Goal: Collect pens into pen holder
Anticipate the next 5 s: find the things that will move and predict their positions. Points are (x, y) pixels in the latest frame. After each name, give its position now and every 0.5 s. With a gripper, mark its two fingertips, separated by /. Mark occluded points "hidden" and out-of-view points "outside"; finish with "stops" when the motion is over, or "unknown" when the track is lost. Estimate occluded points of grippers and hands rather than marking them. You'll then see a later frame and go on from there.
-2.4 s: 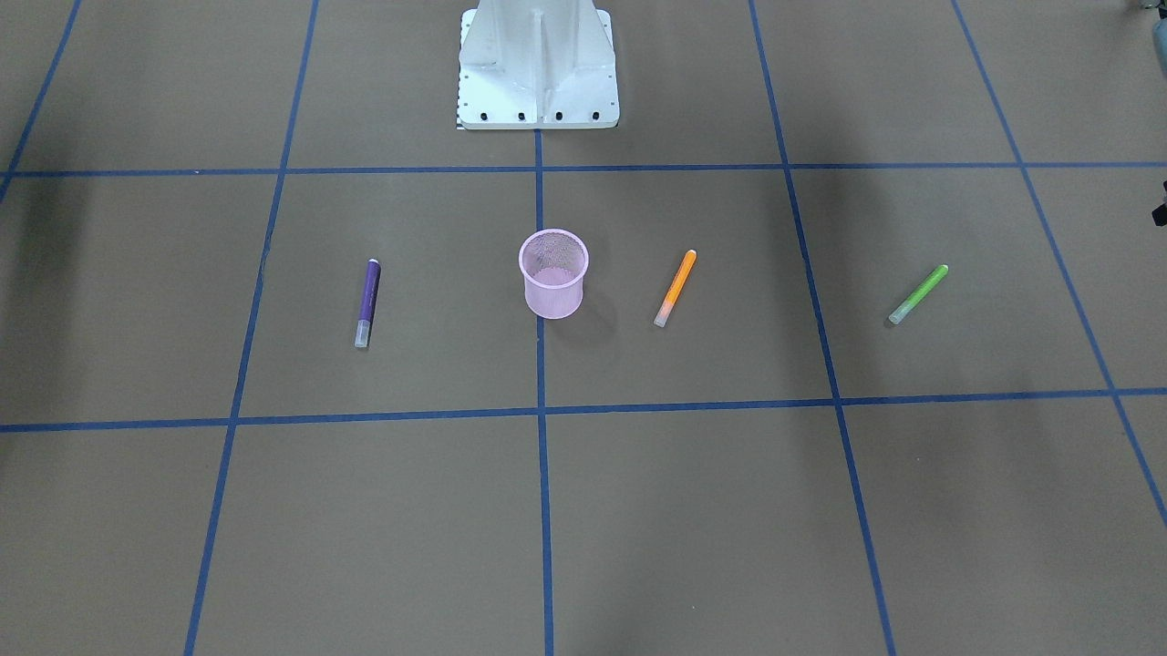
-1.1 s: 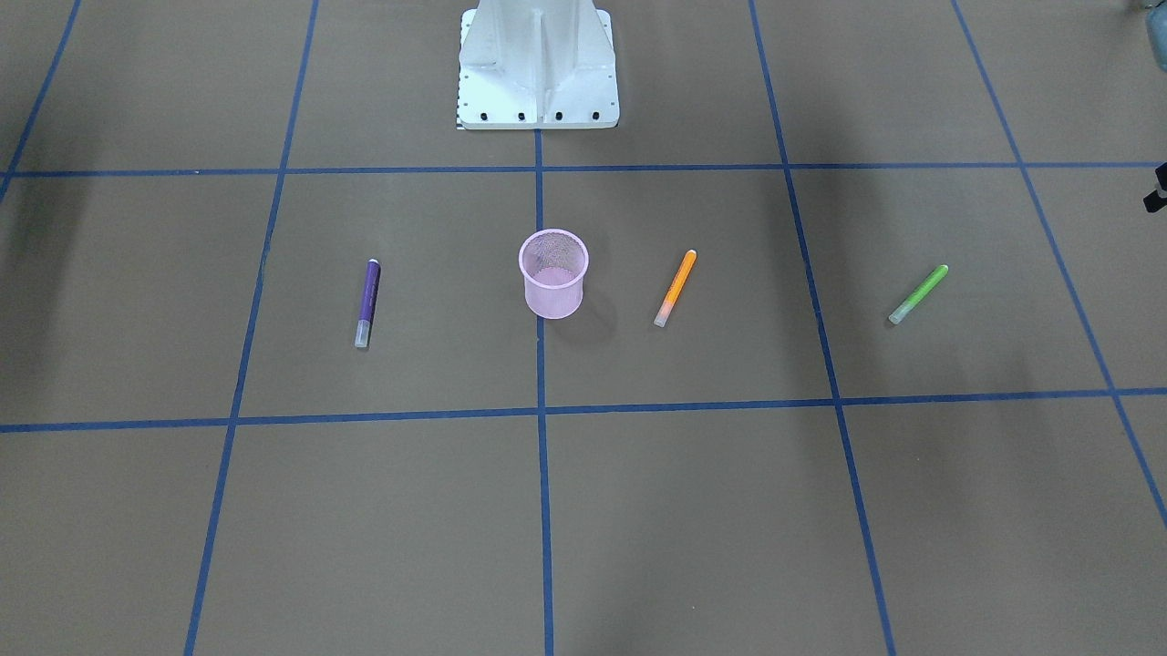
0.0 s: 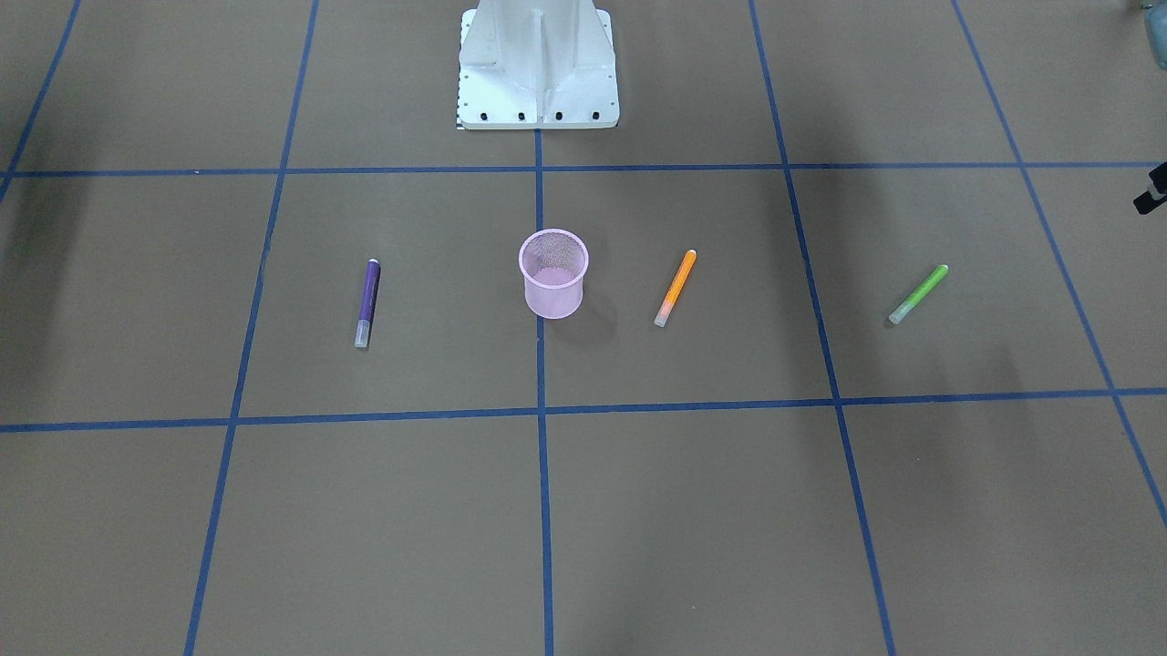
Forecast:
robot's left gripper: outside/(1139, 213) outside/(1137, 216) outside/(1142, 226) outside/(1142, 236) outside/(1138, 239) stops

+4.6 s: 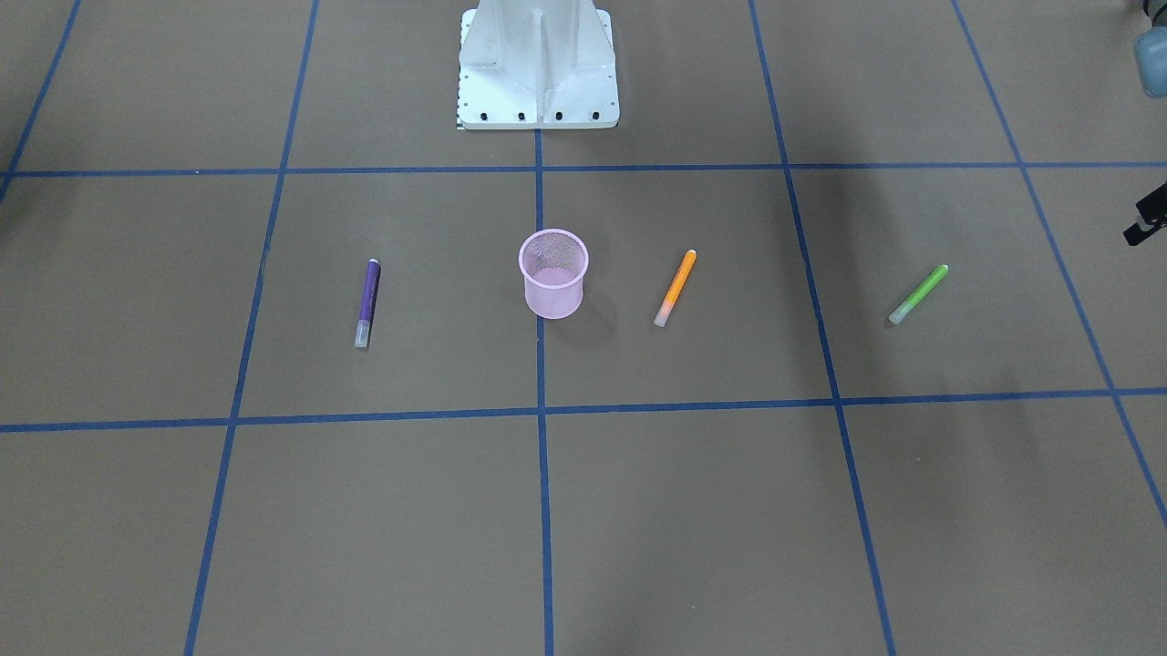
yellow pen: hidden hidden hidden hidden hidden hidden hidden (109, 301) (294, 278) (406, 260) (509, 244)
robot's left gripper: outside/(1130, 243) outside/(1131, 244) outside/(1130, 244) outside/(1131, 244) outside/(1130, 244) (1155, 265)/(1092, 250) (1018, 293)/(960, 272) (857, 309)/(798, 282) (759, 288)/(702, 261) (746, 284)/(688, 258) (743, 283)/(684, 256)
robot's right gripper: outside outside outside outside outside outside outside (104, 315)/(90, 316) (293, 290)/(279, 291) (444, 249)/(431, 250) (511, 253)/(499, 253)

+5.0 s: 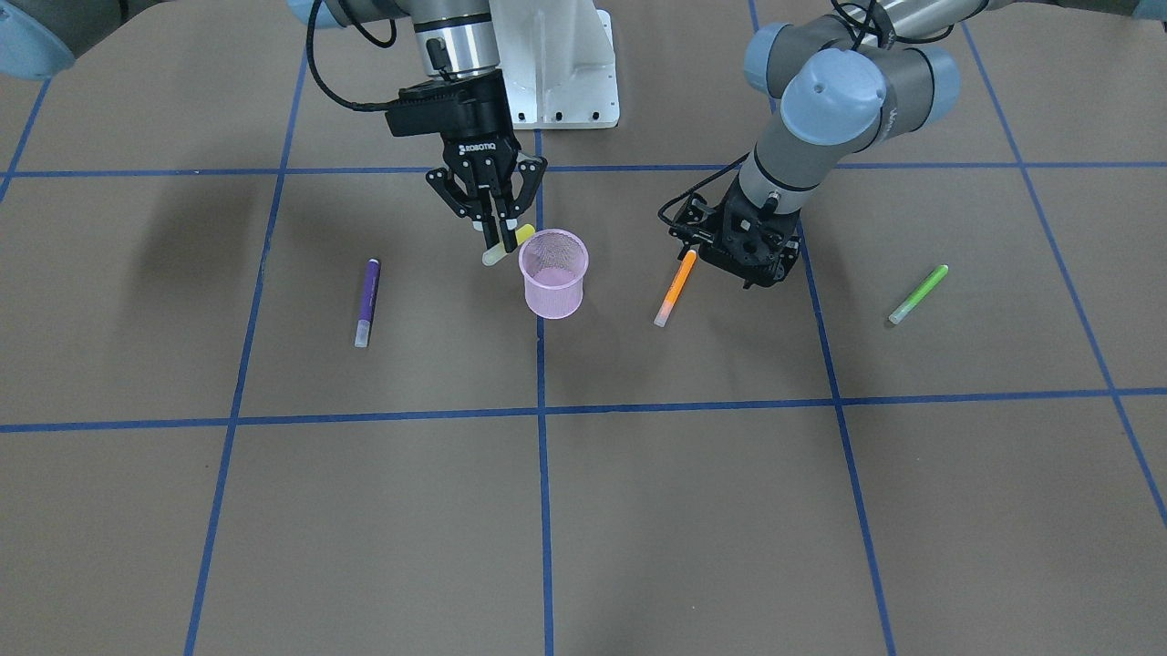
yellow pen: (509, 244) (526, 255) (543, 267) (552, 272) stops
orange pen: (675, 288) (675, 288) (675, 288) (675, 288) (675, 288) (675, 288) (675, 288) (675, 288) (672, 286) (657, 271) (639, 258)
robot's left gripper: (743, 283)/(684, 256) (740, 281)/(681, 254) (723, 271)/(666, 245) (705, 276)/(650, 250) (691, 294)/(643, 271) (689, 306)/(651, 287) (691, 310)/(654, 291) (677, 305)/(660, 297) (672, 303)/(663, 299) (661, 282)/(652, 277) (635, 269)/(624, 263)
robot's right gripper: (511, 253)/(498, 253) (535, 271)/(522, 271) (537, 272)/(523, 272) (548, 246)/(488, 249) (470, 223)/(399, 230) (377, 230)/(302, 237) (322, 235)/(244, 243) (318, 236)/(240, 243) (314, 237)/(236, 244) (285, 240)/(205, 246) (212, 248)/(128, 255)

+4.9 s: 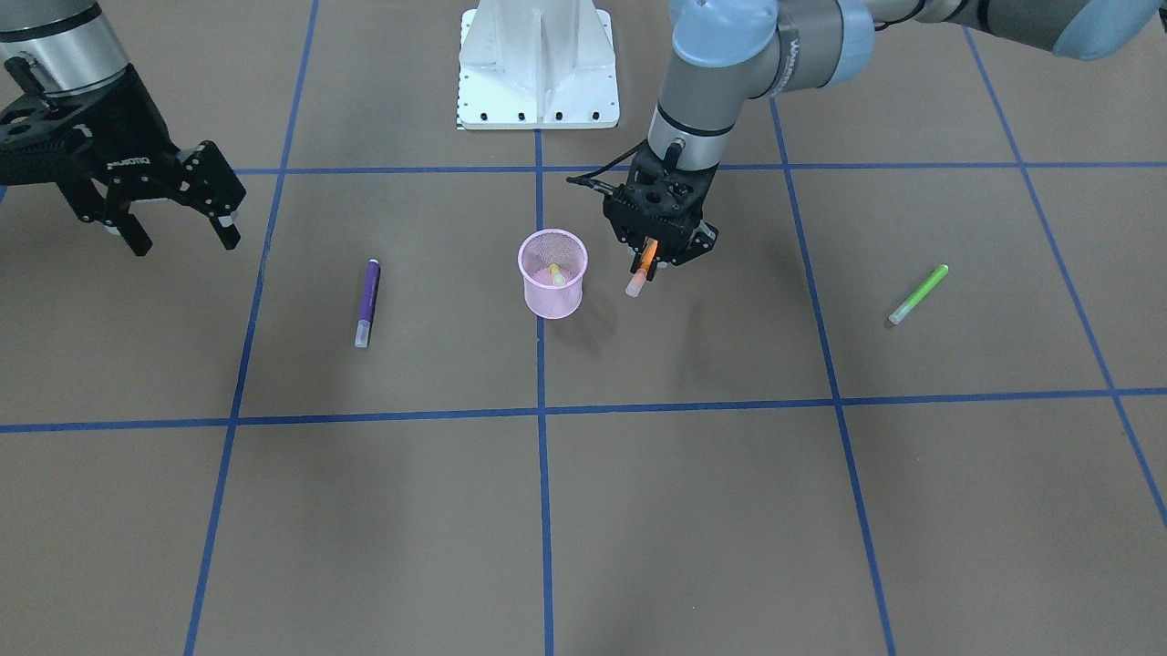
orange pen: (645, 261) (621, 252) (595, 250) (567, 251) (545, 253) (547, 262) (548, 271) stops
robot's left gripper: (650, 275)/(639, 270) (585, 260)/(574, 254) (540, 237)/(529, 231) (538, 246)/(527, 240) (542, 259)/(531, 253) (550, 257)/(511, 238) (570, 255)/(519, 231) (661, 274)/(607, 256) (712, 275)/(654, 259) stops
robot's right gripper: (234, 245)/(152, 251) (184, 258)/(99, 263) (187, 278)/(104, 282) (187, 286)/(106, 291) (196, 292)/(117, 297) (284, 287)/(213, 296) (380, 292)/(316, 293) (393, 312)/(332, 308) (388, 322)/(336, 316) (393, 318)/(350, 314) (385, 316)/(367, 314)

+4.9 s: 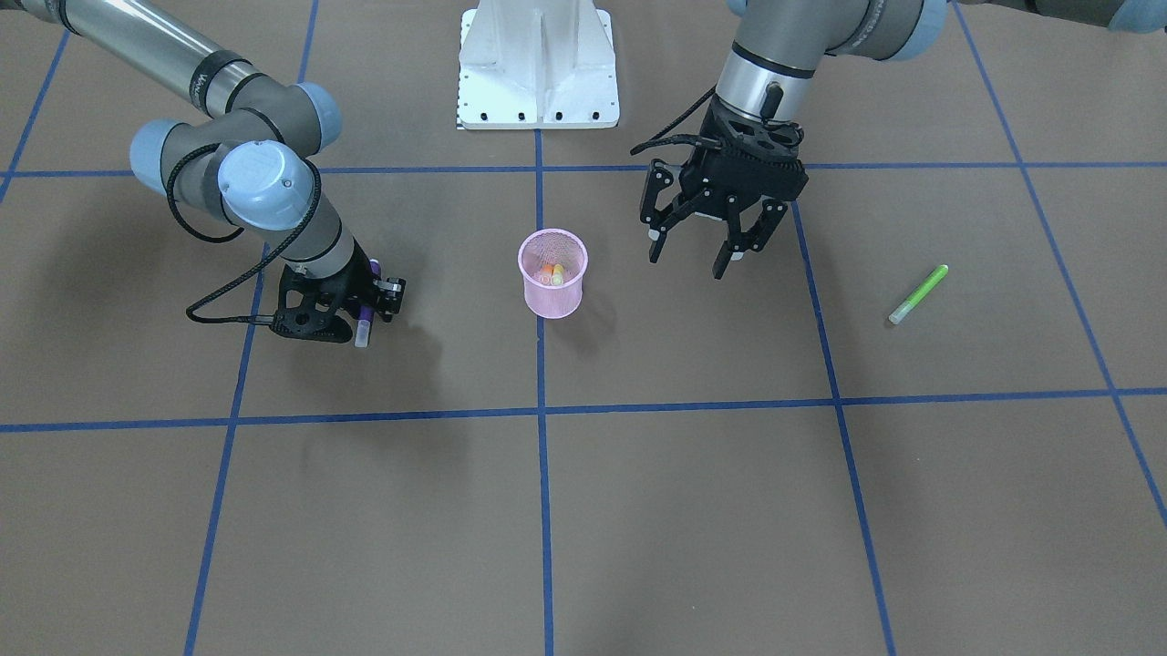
purple pen: (367, 302) (378, 305) (388, 308) (431, 295) (479, 279) (508, 266) (512, 259) (517, 258) (523, 260) (529, 262) (536, 264)
robot's left gripper: (713, 275)/(655, 259) (715, 275)/(657, 260) (788, 288)/(730, 271) (901, 313)/(842, 293) (928, 330)/(867, 311) (929, 333)/(867, 313) (930, 333)/(867, 313) (930, 333)/(867, 313) (934, 338)/(871, 316) (941, 338)/(881, 313) (952, 321)/(899, 292)
robot's right gripper: (390, 317)/(359, 314) (383, 314)/(372, 313) (396, 313)/(384, 312) (452, 319)/(440, 317) (494, 301)/(483, 297) (507, 262)/(495, 258) (510, 262)/(500, 257) (516, 270)/(507, 265) (522, 271)/(507, 261) (535, 268)/(497, 246) (476, 257)/(419, 232)

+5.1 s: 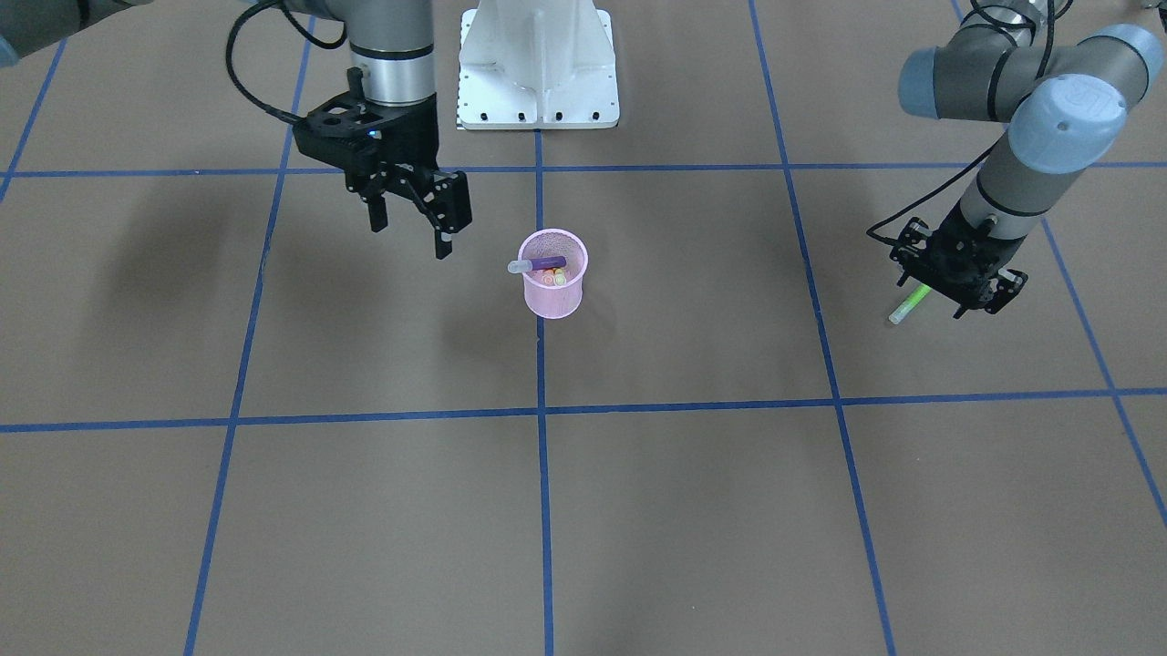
green pen: (917, 293) (917, 293) (917, 293) (918, 294) (918, 295) (919, 297) (865, 289) (776, 274) (686, 260) (612, 245) (547, 228)
robot's left gripper: (954, 315)/(903, 285) (954, 307)/(905, 278) (956, 316)/(901, 280) (949, 325)/(897, 289) (936, 323)/(891, 291) (918, 315)/(898, 300) (898, 303)/(890, 296) (828, 299)/(818, 291) (698, 276)/(689, 267) (594, 251)/(583, 244) (543, 234)/(533, 227)
robot's right gripper: (444, 256)/(384, 232) (336, 257)/(265, 237) (221, 258)/(142, 244) (186, 255)/(105, 242) (186, 251)/(105, 240) (188, 247)/(107, 237) (182, 248)/(101, 237) (154, 253)/(72, 241) (145, 256)/(63, 243) (135, 258)/(52, 244) (131, 260)/(49, 245)

